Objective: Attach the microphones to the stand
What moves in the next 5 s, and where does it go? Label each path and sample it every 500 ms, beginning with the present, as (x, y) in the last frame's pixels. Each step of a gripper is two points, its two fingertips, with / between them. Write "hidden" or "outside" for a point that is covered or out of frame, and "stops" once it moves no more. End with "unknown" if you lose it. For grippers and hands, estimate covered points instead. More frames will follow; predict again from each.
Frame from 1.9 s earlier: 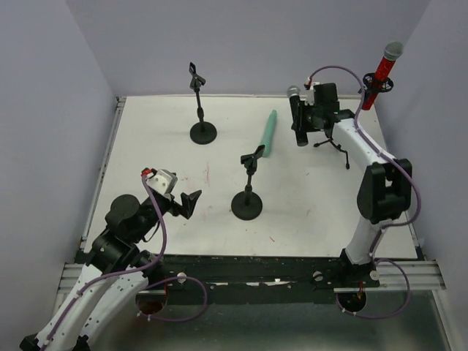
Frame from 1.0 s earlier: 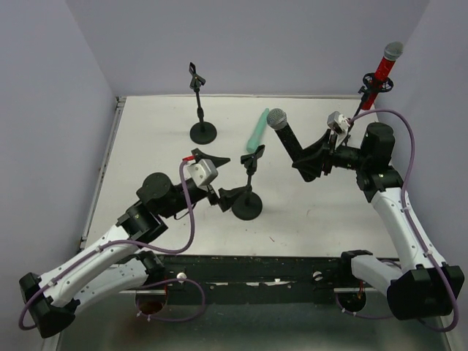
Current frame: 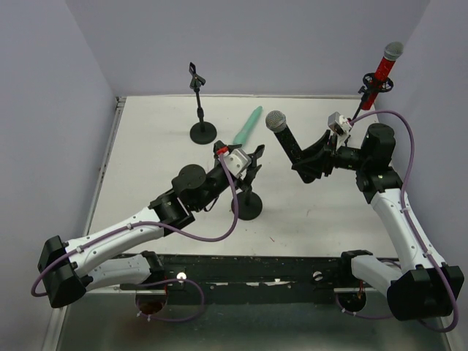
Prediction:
black microphone with silver head: (291, 146) (291, 146) (291, 147) (286, 150) (276, 154) (265, 157) (265, 162) (265, 162) (265, 163) (269, 158) (270, 156)
mint green microphone: (246, 128) (245, 127) (248, 128) (252, 129) (257, 131) (259, 132) (256, 131) (252, 130) (249, 129) (250, 129) (253, 130)
robot's left gripper: (243, 145)/(261, 164) (243, 145)/(263, 165) (248, 152)/(258, 162) (250, 161)/(254, 168) (249, 162)/(252, 170) (250, 164)/(253, 172) (251, 167)/(254, 175) (249, 168)/(252, 176) (242, 158)/(254, 184) (225, 172)/(241, 196) (235, 176)/(250, 196)
robot's right gripper: (292, 165)/(295, 155) (292, 165)/(294, 156) (292, 165)/(294, 156) (290, 168)/(291, 158) (278, 169)/(276, 157) (266, 173)/(263, 161) (261, 180)/(258, 168) (262, 179)/(260, 167) (263, 179)/(261, 166) (276, 178)/(275, 150) (294, 183)/(296, 156)

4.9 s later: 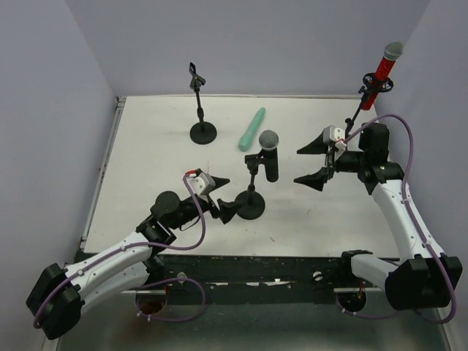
black microphone with silver head: (270, 156) (270, 156) (270, 156) (270, 156) (272, 134) (278, 102) (292, 88) (305, 90) (311, 95) stops
black round-base microphone stand: (252, 187) (252, 187) (252, 187) (252, 187) (257, 165) (266, 133) (281, 116) (290, 113) stops
robot's left gripper: (231, 181)/(246, 201) (244, 168)/(259, 188) (226, 183)/(241, 203) (223, 188)/(238, 206) (221, 189)/(237, 207) (218, 190)/(233, 209) (218, 192)/(234, 210) (218, 192)/(233, 209) (216, 191)/(231, 210) (209, 179)/(228, 190) (193, 149)/(214, 150)
robot's right gripper: (294, 179)/(296, 152) (293, 189)/(293, 164) (273, 170)/(269, 144) (266, 172)/(261, 153) (264, 155)/(262, 142) (270, 103)/(277, 93) (285, 85)/(296, 79) (293, 92)/(305, 87) (297, 94)/(319, 84) (315, 104)/(341, 89) (294, 182)/(304, 161)

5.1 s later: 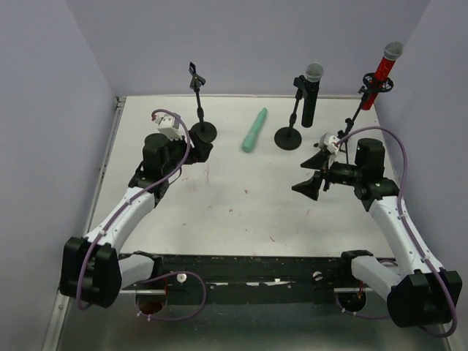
black round-base microphone stand: (201, 108) (201, 108) (201, 108) (203, 113) (209, 135) (220, 173) (237, 190) (238, 191) (238, 191) (236, 187) (243, 174)
robot's left gripper: (193, 144)/(212, 144) (193, 109)/(211, 113) (192, 99)/(208, 102) (200, 100)/(200, 100) (205, 124)/(205, 124) (223, 165)/(223, 165) (243, 182)/(243, 182) (231, 179)/(239, 194) (232, 177)/(246, 189) (242, 177)/(243, 177) (255, 163)/(255, 165)

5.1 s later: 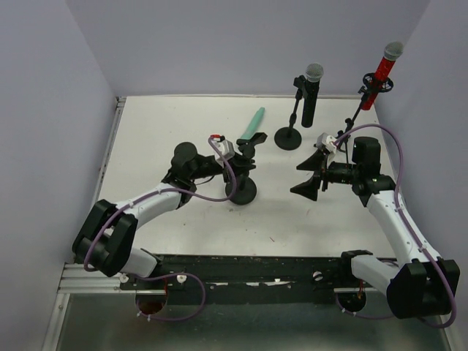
black round-base microphone stand: (244, 173) (239, 180) stops
mint green microphone: (251, 129) (251, 129) (251, 129) (251, 129) (251, 129) (251, 129) (251, 130) (250, 135) (258, 157) (269, 176) (286, 193)
robot's left gripper: (255, 163)/(256, 164) (249, 168)/(252, 180) (217, 158)/(233, 178) (186, 152)/(209, 170) (169, 172)/(194, 188) (168, 171)/(193, 187) (168, 171)/(193, 187) (166, 171)/(192, 187) (165, 171)/(191, 188) (188, 180)/(207, 204) (232, 206)/(237, 237)
robot's right gripper: (291, 188)/(297, 167) (291, 188)/(297, 167) (291, 189)/(297, 167) (268, 175)/(278, 157) (248, 152)/(267, 143) (235, 121)/(257, 124) (240, 135)/(259, 140) (238, 140)/(248, 141) (246, 159)/(256, 156) (270, 185)/(278, 179) (292, 204)/(298, 195)

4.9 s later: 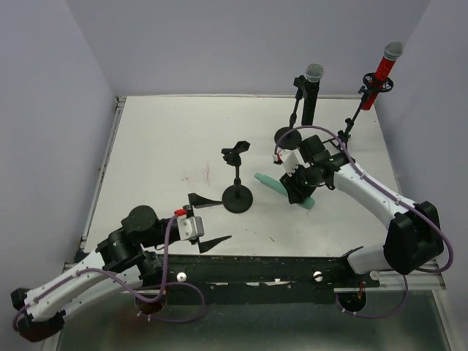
mint green microphone: (285, 191) (292, 205) (288, 209) (285, 211) (277, 211) (265, 193) (279, 157) (289, 149) (299, 141) (301, 145) (297, 156)
robot's left gripper: (225, 204)/(231, 235) (259, 204)/(262, 233) (275, 202)/(278, 229) (272, 202)/(275, 214) (263, 213)/(266, 222) (254, 210)/(260, 217) (278, 173)/(286, 178) (291, 164)/(299, 168) (298, 162)/(305, 167) (253, 169)/(267, 192) (212, 162)/(228, 185)
robot's right gripper: (290, 201)/(297, 193) (304, 214)/(306, 202) (302, 217)/(301, 205) (299, 219)/(298, 207) (290, 211)/(290, 187) (267, 151)/(275, 131) (294, 142)/(299, 128) (289, 138)/(291, 131) (289, 138)/(289, 134) (291, 139)/(293, 130) (287, 154)/(288, 143)

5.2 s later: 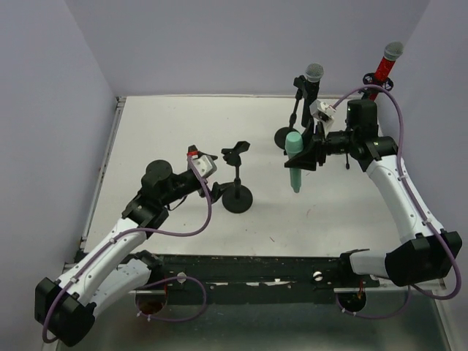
mint green microphone: (295, 162) (285, 150) (270, 141) (257, 138) (251, 141) (247, 144) (246, 144) (245, 144) (246, 145) stops
robot's left gripper: (219, 158)/(233, 181) (225, 144)/(240, 167) (228, 146)/(240, 165) (232, 152)/(239, 162) (233, 153)/(239, 164) (233, 154)/(239, 164) (231, 151)/(241, 168) (235, 158)/(237, 161) (235, 158)/(238, 163) (234, 157)/(241, 169) (225, 155)/(239, 178)
robot's right gripper: (284, 164)/(284, 153) (273, 157)/(271, 145) (258, 146)/(256, 134) (248, 140)/(246, 127) (233, 158)/(230, 144) (231, 158)/(228, 144) (227, 155)/(225, 142) (227, 155)/(226, 142) (227, 158)/(224, 145) (230, 159)/(227, 146) (236, 161)/(234, 137)

